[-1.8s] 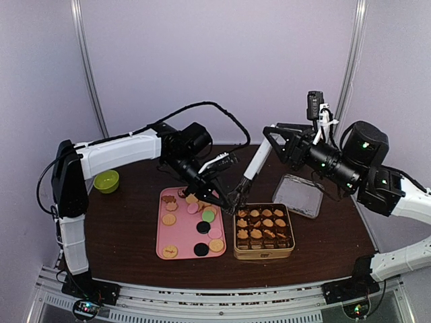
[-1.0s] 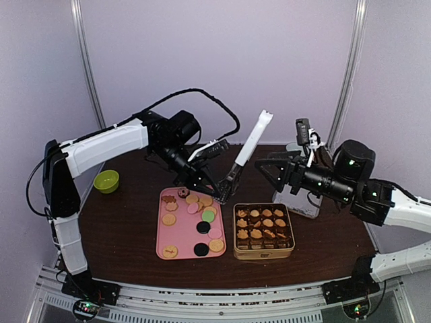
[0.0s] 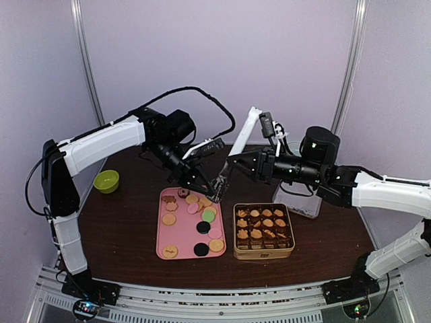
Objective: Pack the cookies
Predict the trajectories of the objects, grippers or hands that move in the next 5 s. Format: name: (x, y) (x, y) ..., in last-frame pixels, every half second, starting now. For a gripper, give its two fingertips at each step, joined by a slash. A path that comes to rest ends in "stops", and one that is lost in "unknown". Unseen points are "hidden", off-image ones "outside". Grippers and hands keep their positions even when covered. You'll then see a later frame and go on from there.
metal tongs with white handles: (235, 155) (233, 155) (233, 157) (234, 159) (223, 168) (211, 178) (200, 187) (188, 196) (177, 203) (184, 179) (192, 183)
robot's left gripper: (214, 195)/(214, 195) (212, 195)/(211, 196) (210, 194)/(210, 194) (208, 195)/(208, 195) (204, 198)/(204, 198) (202, 199)/(202, 200) (200, 197)/(198, 203) (144, 167)/(149, 181) (103, 179)/(117, 192) stops
robot's right gripper: (227, 160)/(232, 157) (225, 160)/(230, 157) (231, 147)/(235, 145) (230, 151)/(234, 147) (227, 157)/(231, 153) (230, 165)/(234, 160) (229, 170)/(232, 167) (213, 187)/(217, 181) (170, 208)/(175, 201) (181, 179)/(189, 171) (190, 184)/(198, 176)

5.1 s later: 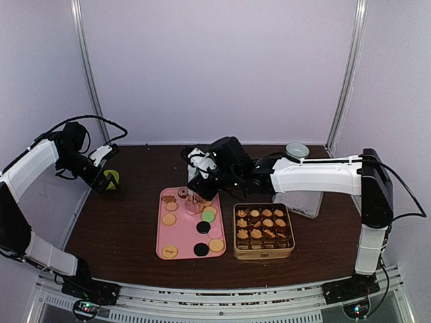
metal tongs with white handles: (193, 184) (193, 185) (192, 183) (189, 192) (186, 195) (185, 195) (183, 196) (183, 196) (184, 195) (187, 193) (189, 191)
pink round cookie: (193, 208) (192, 211) (190, 215) (185, 220) (185, 221) (185, 221) (185, 221) (185, 221) (186, 220) (188, 218) (189, 217)
robot's right gripper: (189, 185)/(197, 177) (188, 188)/(195, 180) (188, 186)/(193, 182) (184, 194)/(191, 187) (180, 199)/(188, 190) (178, 202)/(186, 193) (177, 196)/(184, 187) (177, 200)/(184, 191) (179, 203)/(187, 194) (180, 200)/(186, 194) (184, 194)/(192, 186)

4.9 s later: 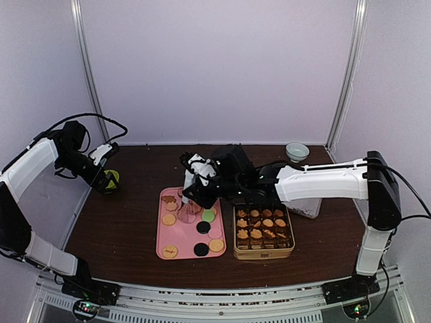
metal tongs with white handles: (189, 191) (190, 192) (191, 193) (203, 183) (206, 182) (207, 184) (206, 186) (216, 168) (245, 198) (249, 208) (248, 208)
green round cookie: (208, 216) (208, 214) (209, 212) (208, 212) (207, 213) (207, 213) (207, 211) (210, 195) (243, 227) (248, 237) (247, 239)
black round cookie: (203, 227) (203, 224) (203, 221) (206, 214) (205, 224) stops
robot's right gripper: (184, 194)/(191, 186) (187, 198)/(195, 190) (188, 192)/(196, 184) (199, 177)/(208, 171) (202, 177)/(211, 170) (202, 180)/(211, 174) (204, 181)/(208, 179) (212, 164)/(216, 162) (246, 194)/(250, 191) (248, 204)/(251, 200) (245, 205)/(251, 199)

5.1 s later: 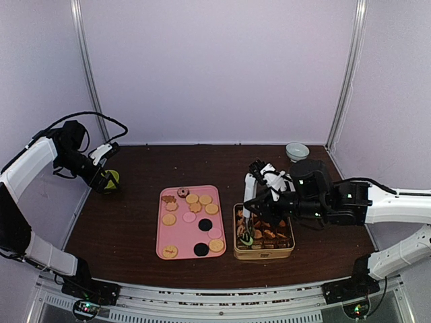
metal tongs with white handles: (248, 207) (248, 203) (247, 206) (247, 209) (238, 199) (227, 186) (211, 195) (205, 202) (215, 207) (226, 211) (225, 210)
robot's right gripper: (245, 205)/(251, 199) (244, 201)/(250, 195) (246, 204)/(251, 198) (244, 207)/(248, 202) (243, 205)/(250, 197) (222, 185)/(230, 177) (203, 202)/(211, 192) (199, 203)/(208, 194) (208, 212)/(216, 203) (218, 219)/(226, 210) (218, 217)/(224, 209)

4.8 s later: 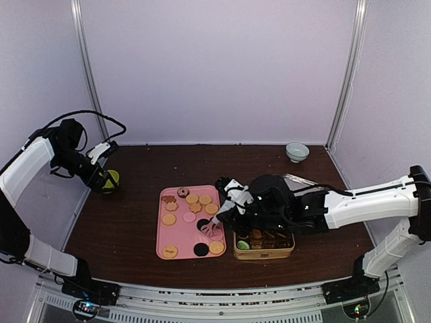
metal tongs with white handles: (226, 210) (224, 210) (222, 209) (225, 200) (225, 201) (222, 210) (201, 203) (183, 196) (182, 197) (179, 199) (176, 200)
robot's right gripper: (218, 217)/(226, 209) (216, 219)/(225, 209) (216, 216)/(222, 208) (219, 203)/(225, 195) (217, 210)/(225, 201) (219, 216)/(227, 206) (187, 194)/(196, 185) (181, 195)/(189, 187) (179, 195)/(188, 187) (174, 198)/(182, 191) (173, 195)/(182, 187)

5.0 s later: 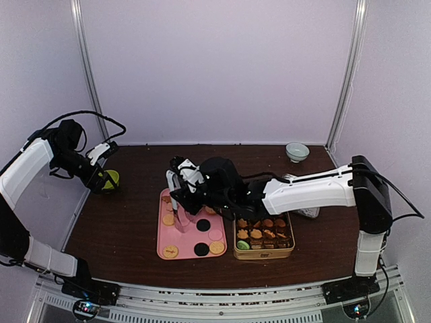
metal tongs with white handles: (176, 201) (156, 209) (149, 214) (148, 216) (149, 215) (153, 196) (161, 167) (167, 148) (169, 152) (185, 166) (198, 198)
tan round cookie: (169, 219) (169, 219) (170, 216) (170, 215) (172, 211) stops
robot's left gripper: (107, 178)/(117, 190) (111, 178)/(120, 188) (133, 192)/(139, 201) (144, 205)/(145, 216) (148, 212)/(148, 215) (148, 206)/(148, 208) (166, 154)/(166, 154) (174, 158)/(173, 158) (175, 159)/(174, 159) (175, 165)/(162, 175) (150, 162)/(137, 188)
robot's right gripper: (172, 193)/(182, 185) (172, 184)/(178, 178) (181, 192)/(187, 187) (199, 190)/(204, 186) (203, 189)/(208, 187) (204, 185)/(210, 182) (202, 158)/(209, 156) (184, 128)/(187, 128) (174, 130)/(175, 130) (181, 144)/(181, 144) (198, 191)/(199, 190)

